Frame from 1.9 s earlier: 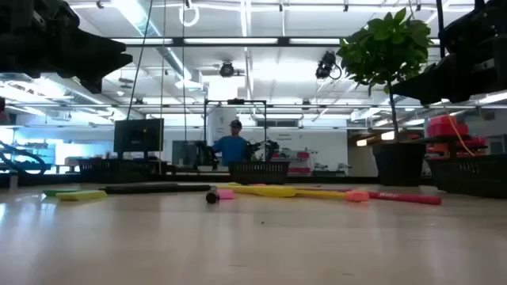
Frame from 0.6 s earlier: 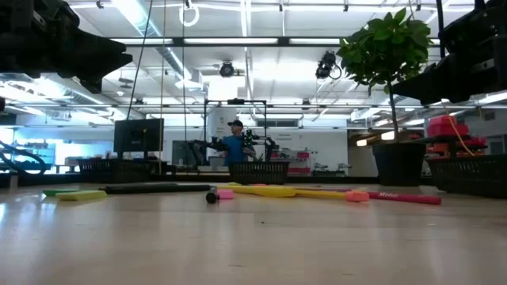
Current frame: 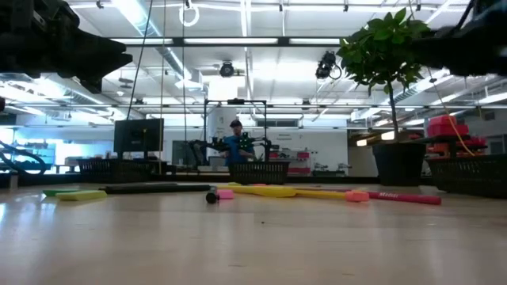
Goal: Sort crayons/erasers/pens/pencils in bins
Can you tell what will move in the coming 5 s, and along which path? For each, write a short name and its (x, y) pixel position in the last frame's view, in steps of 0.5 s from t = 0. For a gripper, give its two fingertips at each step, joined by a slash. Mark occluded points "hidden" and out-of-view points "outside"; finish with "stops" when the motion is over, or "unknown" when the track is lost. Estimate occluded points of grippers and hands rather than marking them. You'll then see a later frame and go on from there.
red pen: (400, 197) (400, 197) (400, 197) (400, 197) (400, 197) (403, 197) (409, 196) (413, 196) stops
robot's left gripper: (132, 60)/(126, 51) (131, 35)/(125, 24) (152, 42)/(155, 34) (231, 79)/(235, 75) (228, 85)/(231, 82) (239, 69)/(241, 66) (243, 60)/(245, 57) (247, 38)/(249, 37) (244, 48)/(246, 48) stops
robot's right gripper: (409, 42)/(406, 42) (441, 20)/(437, 23) (390, 68)/(388, 72) (364, 123)/(368, 130) (396, 156)/(402, 162) (404, 200)/(409, 200) (408, 197)/(410, 197) (382, 179)/(383, 178) (392, 145)/(402, 147) (401, 168)/(408, 168) (402, 189)/(410, 189)

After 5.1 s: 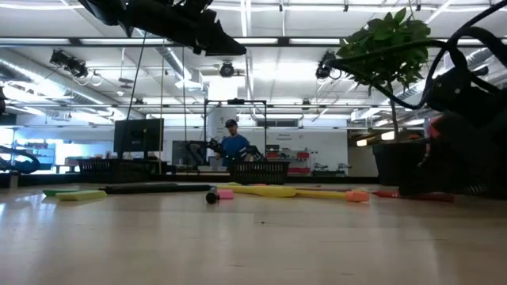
red pen: (414, 196) (414, 196) (413, 196) (404, 135) (429, 127) (462, 132) (481, 141) hidden hidden hidden hidden
robot's left gripper: (243, 53)/(245, 52) (243, 54)/(245, 53) (243, 54)/(245, 53) (242, 58)/(244, 57) (240, 64)/(242, 63) (240, 66)/(241, 65) (240, 65)/(241, 64) (241, 64)/(242, 63) (244, 57)/(245, 56) (246, 50)/(247, 49) (246, 53)/(246, 52)
robot's right gripper: (402, 196)/(409, 195) (399, 199)/(406, 198) (403, 198)/(404, 198) (396, 132)/(397, 133) (450, 125)/(451, 125) (464, 131)/(465, 131) (500, 143)/(500, 143) (487, 139)/(488, 140) (385, 97)/(390, 106) (342, 144)/(350, 146) (331, 168)/(337, 167)

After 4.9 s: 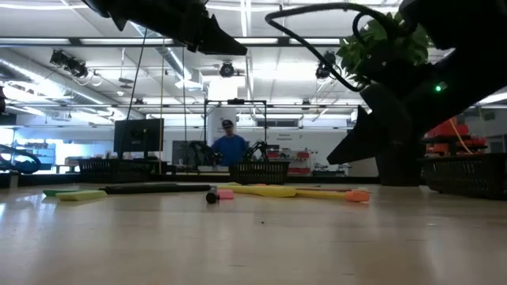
dark green pen: (323, 188) (323, 188) (324, 188) (347, 178) (394, 155) (433, 139) (454, 139) (467, 142) (475, 147) (457, 135) (470, 117)
black plastic basket: (472, 176) (472, 176) (472, 176) (472, 176) (472, 176) (472, 176) (472, 176) (477, 176) (483, 176) stops
robot's left gripper: (246, 53)/(246, 52) (255, 65)/(255, 64) (258, 58)/(258, 58) (260, 48)/(261, 48) (254, 68)/(254, 68) (253, 70)/(253, 70) (253, 70)/(253, 70) (253, 70)/(253, 70) (252, 73)/(252, 73) (252, 73)/(252, 73) (245, 93)/(245, 94)
robot's right gripper: (330, 164)/(336, 163) (331, 187)/(335, 186) (337, 200)/(339, 199) (335, 157)/(336, 157) (404, 127)/(405, 127) (451, 130)/(452, 130) (475, 129)/(475, 129) (491, 140)/(492, 140) (491, 140)/(492, 140) (477, 132)/(478, 133) (487, 86)/(488, 86)

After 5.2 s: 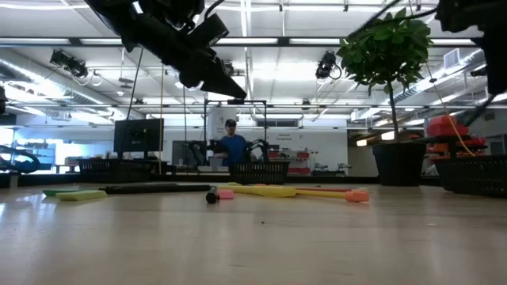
dark green pen: (480, 110) (498, 150) (472, 150) (497, 154) (475, 153) (455, 151) hidden hidden hidden hidden hidden
black plastic basket: (483, 176) (483, 176) (475, 176) (471, 176) (465, 176) (458, 176) stops
robot's left gripper: (245, 96)/(245, 96) (241, 100)/(241, 100) (240, 101)/(240, 101) (239, 103)/(238, 103) (238, 103)/(238, 103) (238, 103)/(238, 103) (239, 103)/(238, 103) (237, 105)/(237, 105) (235, 108)/(234, 108) stops
robot's right gripper: (503, 93)/(505, 92) outside (483, 139)/(486, 138) outside (484, 140)/(487, 140) (470, 138)/(472, 138) (457, 136)/(467, 135) (366, 81)/(374, 86) (330, 119)/(337, 123) (317, 160)/(326, 161) (337, 195)/(345, 192)

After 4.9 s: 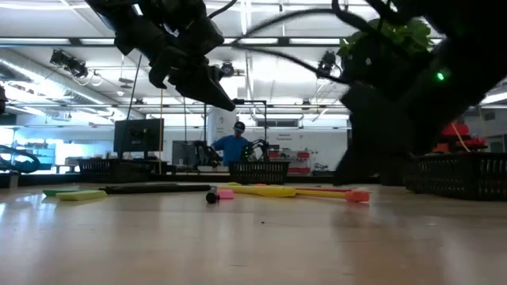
yellow pencil with orange eraser cap: (324, 194) (324, 194) (326, 193) (329, 175) (333, 145) (322, 133) (293, 139) (275, 147) (276, 153) (275, 162) (275, 166)
robot's left gripper: (233, 109)/(232, 109) (232, 108)/(232, 108) (228, 108)/(227, 108) (230, 104)/(230, 104) (230, 102)/(229, 102) (229, 102)/(228, 102) (233, 76)/(233, 76) (230, 82)/(230, 82) (226, 87)/(226, 87) (227, 86)/(227, 86) (230, 78)/(230, 78)
robot's right gripper: (335, 186)/(343, 184) (339, 203)/(347, 200) (343, 204)/(346, 203) (335, 148)/(337, 147) (357, 118)/(359, 118) (347, 124)/(348, 124) (316, 128)/(317, 127) (295, 138)/(296, 137) (292, 143)/(293, 142) (294, 143)/(296, 143) (308, 129)/(310, 131)

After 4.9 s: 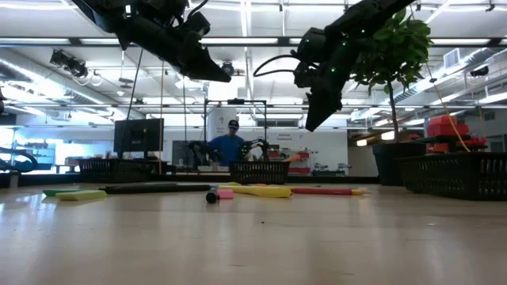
robot's left gripper: (230, 81)/(230, 81) (233, 61)/(233, 61) (238, 61)/(238, 61) (251, 32)/(251, 32) (239, 59)/(240, 58) (238, 66)/(238, 66) (236, 66)/(237, 66) (233, 76)/(233, 76) (222, 79)/(222, 79) (228, 73)/(228, 73) (229, 71)/(229, 71)
robot's right gripper: (307, 128)/(309, 130) (316, 145)/(318, 147) (315, 170)/(319, 170) (315, 175)/(318, 173) (314, 168)/(320, 168) (314, 164)/(320, 165) (313, 172)/(318, 170) (307, 174)/(307, 171) (297, 163)/(299, 163) (319, 161)/(321, 161) (326, 177)/(328, 177)

